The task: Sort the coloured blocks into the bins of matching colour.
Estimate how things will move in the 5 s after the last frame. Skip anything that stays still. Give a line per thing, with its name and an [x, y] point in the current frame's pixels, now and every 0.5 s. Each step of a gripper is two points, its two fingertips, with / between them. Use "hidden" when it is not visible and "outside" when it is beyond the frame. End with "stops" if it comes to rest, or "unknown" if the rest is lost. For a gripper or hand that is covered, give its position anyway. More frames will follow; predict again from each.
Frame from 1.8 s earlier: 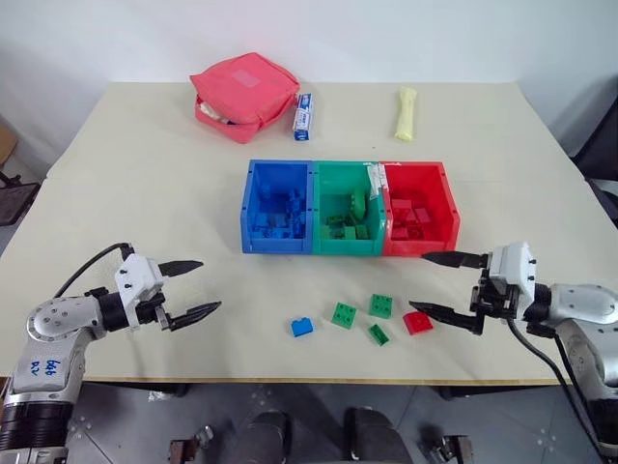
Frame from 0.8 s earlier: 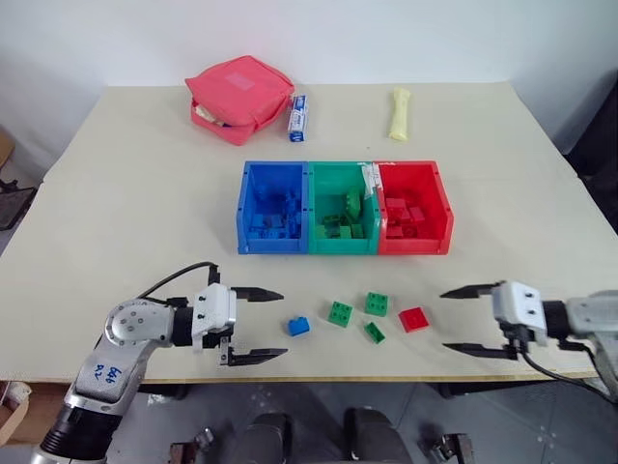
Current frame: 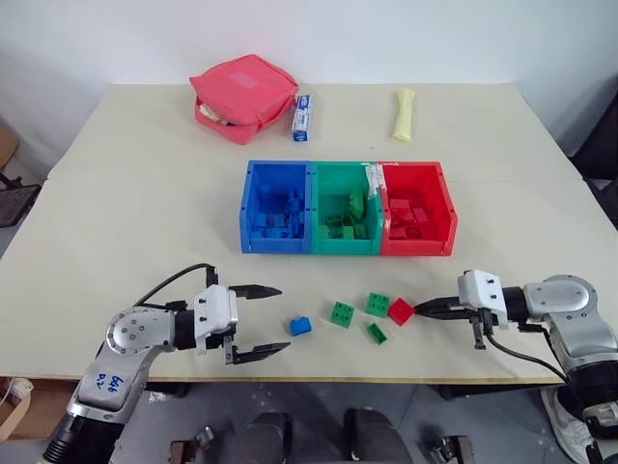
red block: [400, 311] [400, 311] [398, 307] [422, 219] [416, 203] [406, 216] [406, 216] hidden hidden [406, 216] [406, 216]
square green block: [379, 304] [379, 304] [374, 304] [371, 303] [370, 303] [370, 303] [370, 303] [363, 261] [341, 208] [325, 196] [325, 196]
left gripper: [282, 292]/[291, 343] [281, 288]/[290, 338] [283, 286]/[289, 336] [278, 255]/[294, 301] [271, 247]/[290, 291] [272, 265]/[283, 311] [274, 285]/[279, 333] [269, 275]/[280, 323] [257, 261]/[277, 304] [262, 272]/[278, 316] [281, 291]/[287, 342]
right gripper: [413, 307]/[415, 311] [407, 289]/[409, 325] [390, 293]/[396, 322] [427, 211]/[419, 234] [441, 178]/[419, 205] [449, 235]/[431, 272] [402, 275]/[396, 314] [364, 243]/[355, 273] [354, 188]/[338, 213] [376, 201]/[362, 239] [439, 270]/[431, 316]

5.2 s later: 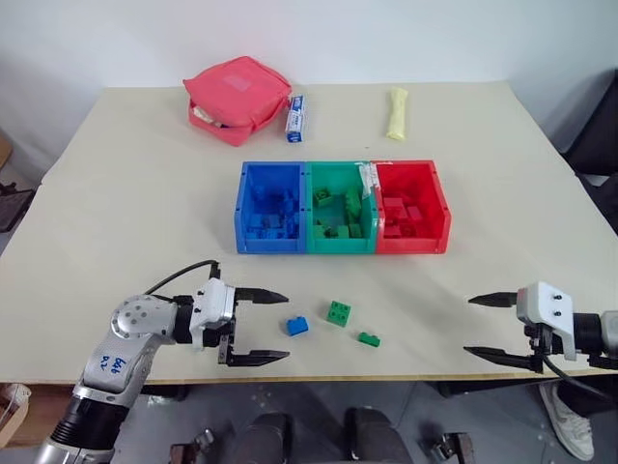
narrow green block: [371, 340] [371, 337] [370, 308] [334, 226] [326, 209] stops
square green block: [341, 314] [341, 314] [341, 314] [341, 314] [341, 313] [340, 312] [340, 310] [339, 244] [343, 215] stops
blue block: [299, 327] [299, 327] [299, 327] [299, 327] [299, 327] [299, 327] [299, 327] [299, 327] [299, 327] [300, 322] [300, 312]
left gripper: [289, 300]/[290, 353] [280, 296]/[285, 348] [273, 284]/[283, 333] [244, 251]/[267, 291] [244, 253]/[265, 294] [254, 269]/[268, 314] [265, 285]/[270, 334] [258, 268]/[272, 313] [222, 258]/[243, 297] [224, 275]/[237, 313] [264, 283]/[273, 311]
right gripper: [468, 301]/[463, 348] [402, 319]/[400, 343] [363, 302]/[361, 313] [351, 191]/[336, 210] [351, 203]/[333, 232] [348, 249]/[337, 278] [344, 295]/[341, 324] [350, 240]/[341, 260] [366, 204]/[353, 236] [385, 250]/[377, 296] [394, 264]/[386, 314]

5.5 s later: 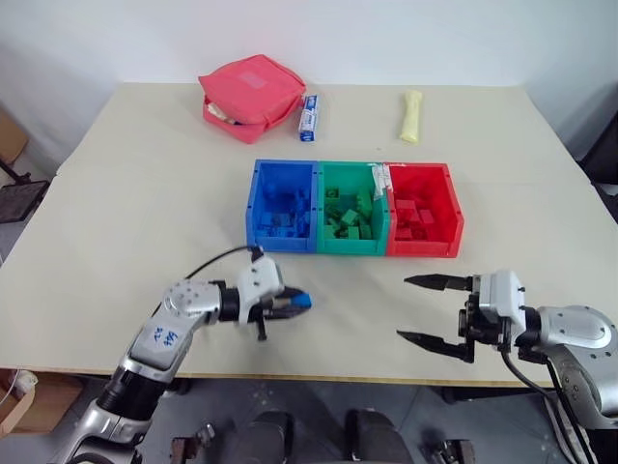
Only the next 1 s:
blue block: [300, 301] [284, 220] [281, 204]
left gripper: [304, 292]/[308, 308] [291, 194]/[311, 217] [230, 228]/[251, 265]
right gripper: [404, 279]/[396, 332] [427, 229]/[401, 269] [421, 232]/[398, 274]

